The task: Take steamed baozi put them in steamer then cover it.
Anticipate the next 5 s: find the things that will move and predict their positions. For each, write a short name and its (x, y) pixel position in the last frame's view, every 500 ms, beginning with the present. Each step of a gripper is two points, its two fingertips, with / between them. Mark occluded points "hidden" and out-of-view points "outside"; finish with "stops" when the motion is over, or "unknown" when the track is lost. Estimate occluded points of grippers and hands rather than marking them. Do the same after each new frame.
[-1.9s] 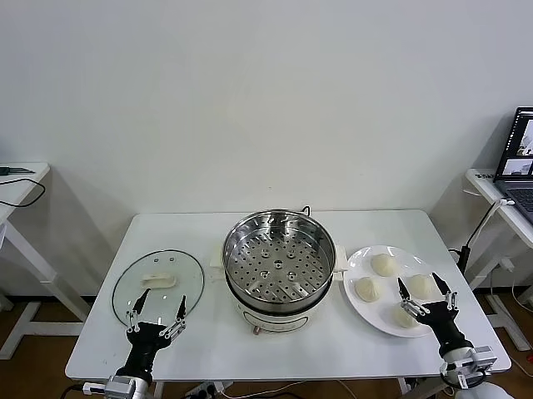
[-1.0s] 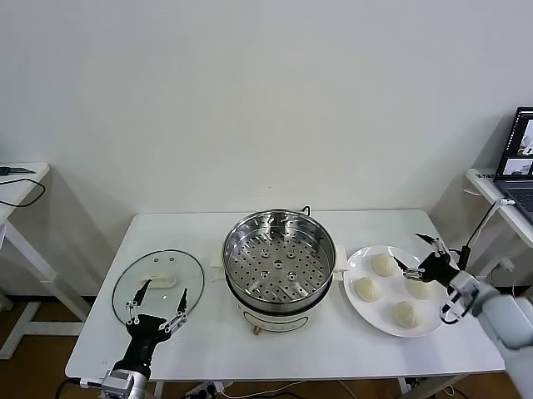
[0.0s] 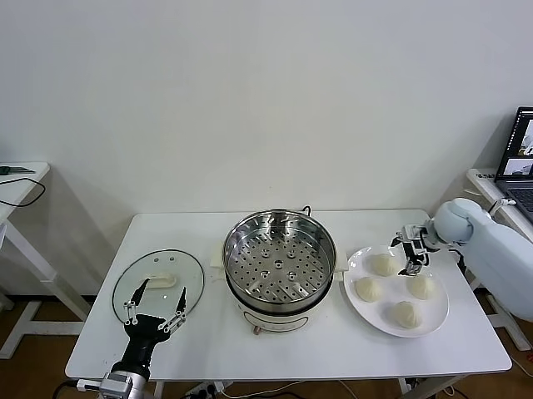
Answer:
white baozi: (384, 264) (383, 264) (382, 264) (384, 260) (383, 237) (346, 215) (306, 218) (293, 225) (286, 232) (279, 239) (279, 239)
robot's left gripper: (146, 279)/(184, 288) (146, 281)/(185, 289) (147, 282)/(185, 291) (149, 284)/(187, 292) (151, 286)/(189, 295) (145, 287)/(184, 297) (138, 286)/(177, 296) (133, 287)/(172, 296) stops
robot's right gripper: (395, 246)/(402, 273) (388, 250)/(395, 276) (387, 255)/(392, 275) (389, 249)/(395, 269) (379, 220)/(395, 241) (329, 203)/(356, 215) (292, 215)/(318, 220) (275, 226)/(299, 229) (271, 231)/(295, 235) (271, 232)/(300, 237) (292, 208)/(323, 221)

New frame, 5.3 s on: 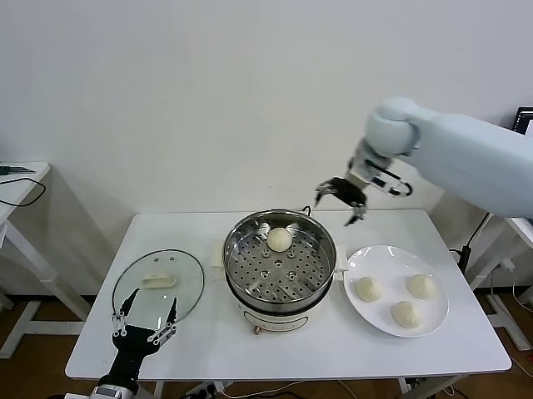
white baozi: (368, 288) (368, 288) (368, 288) (368, 288) (368, 288) (368, 288) (368, 288) (361, 280) (344, 263) (326, 245) (291, 239)
robot's left gripper: (135, 289)/(175, 298) (139, 288)/(179, 297) (139, 287)/(178, 297) (139, 288)/(179, 297) (138, 289)/(177, 298) (138, 289)/(177, 298) (139, 288)/(178, 297) (139, 287)/(179, 296) (142, 285)/(182, 295) (140, 281)/(181, 290) (139, 278)/(180, 288)
robot's right gripper: (337, 207)/(364, 230) (377, 240)/(392, 269) (380, 262)/(390, 291) (377, 272)/(385, 300) (372, 273)/(379, 301) (370, 275)/(376, 302) (370, 277)/(376, 300) (375, 270)/(382, 294) (377, 239)/(385, 265) (338, 224)/(345, 252) (291, 226)/(297, 253)

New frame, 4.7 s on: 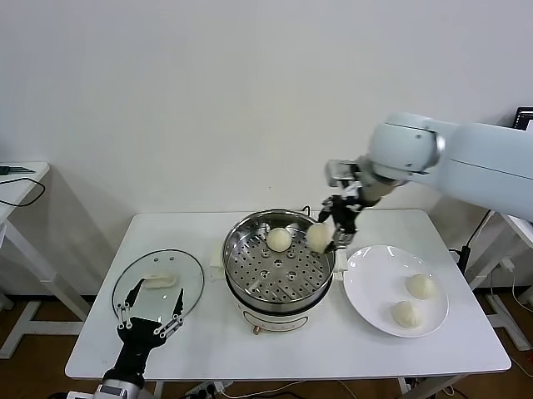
white baozi: (319, 238) (273, 240) (254, 254) (253, 264) stops
robot's right gripper: (318, 224)/(324, 252) (276, 228)/(281, 253) (260, 241)/(265, 266) (256, 245)/(261, 273) (291, 228)/(298, 258) (380, 246)/(392, 277) (408, 281)/(422, 312) (407, 292)/(420, 322) (407, 298)/(418, 328) (408, 303)/(418, 330) (409, 298)/(419, 324)

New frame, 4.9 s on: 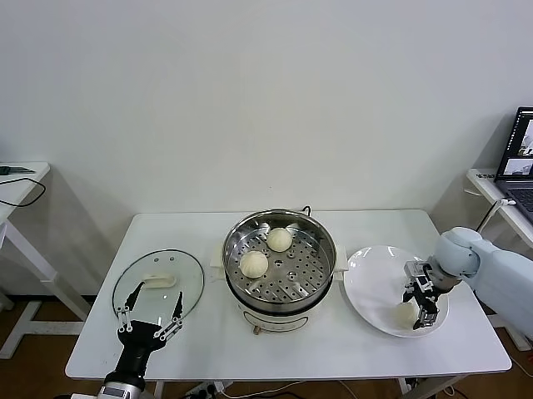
white baozi: (406, 314) (378, 280) (350, 246) (319, 234) (289, 258) (280, 279) (283, 286) stops
robot's right gripper: (409, 301)/(419, 327) (405, 267)/(416, 293) (358, 216)/(380, 240) (300, 223)/(330, 232) (277, 259)/(307, 261) (272, 276)/(302, 277) (273, 284)/(302, 285) (271, 276)/(305, 280) (310, 228)/(342, 246) (393, 236)/(412, 264) (426, 261)/(441, 291)

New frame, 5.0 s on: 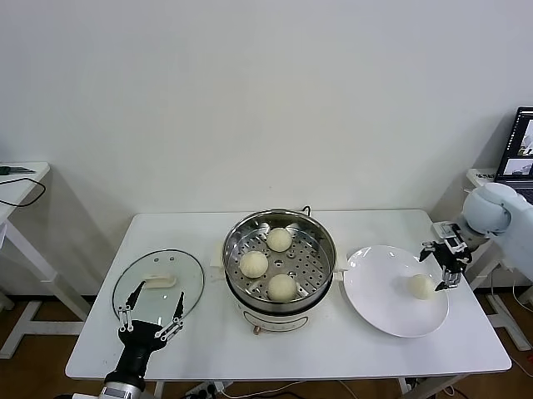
white baozi: (421, 286) (421, 286) (421, 286) (421, 286) (420, 287) (421, 279) (403, 253) (360, 243) (330, 247) (307, 253) (306, 259)
robot's left gripper: (142, 282)/(182, 292) (142, 283)/(182, 293) (143, 282)/(183, 293) (142, 283)/(182, 293) (142, 284)/(182, 294) (144, 282)/(184, 292) (144, 280)/(184, 291) (144, 275)/(184, 286) (140, 274)/(180, 285) (136, 274)/(175, 284) (136, 274)/(175, 284)
robot's right gripper: (426, 261)/(441, 291) (426, 268)/(438, 296) (422, 272)/(433, 300) (423, 274)/(434, 301) (422, 276)/(432, 300) (422, 268)/(432, 291) (403, 239)/(412, 265) (361, 228)/(371, 256) (323, 230)/(333, 258) (311, 238)/(319, 263) (310, 245)/(319, 269)

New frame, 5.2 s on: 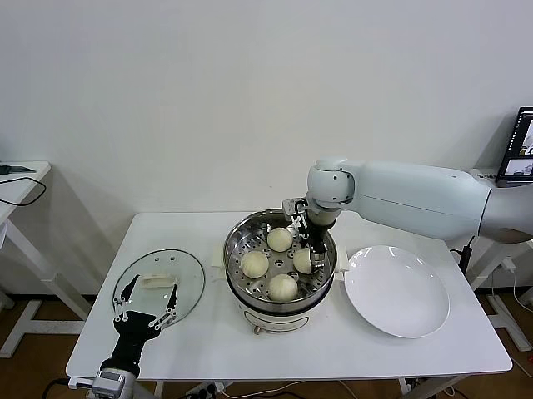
robot's left gripper: (136, 275)/(175, 285) (136, 277)/(175, 286) (132, 272)/(173, 280) (133, 266)/(173, 273) (133, 267)/(173, 274) (138, 271)/(172, 284) (147, 278)/(163, 296) (150, 269)/(159, 287) (152, 258)/(159, 277) (155, 253)/(162, 271) (159, 259)/(162, 268)
robot's right gripper: (309, 245)/(318, 270) (310, 230)/(318, 259) (316, 203)/(316, 233) (350, 174)/(328, 198) (401, 209)/(367, 218) (421, 245)/(385, 244) (419, 260)/(383, 257) (417, 263)/(382, 260) (415, 265)/(380, 262) (413, 267)/(378, 265) (411, 269)/(376, 267)

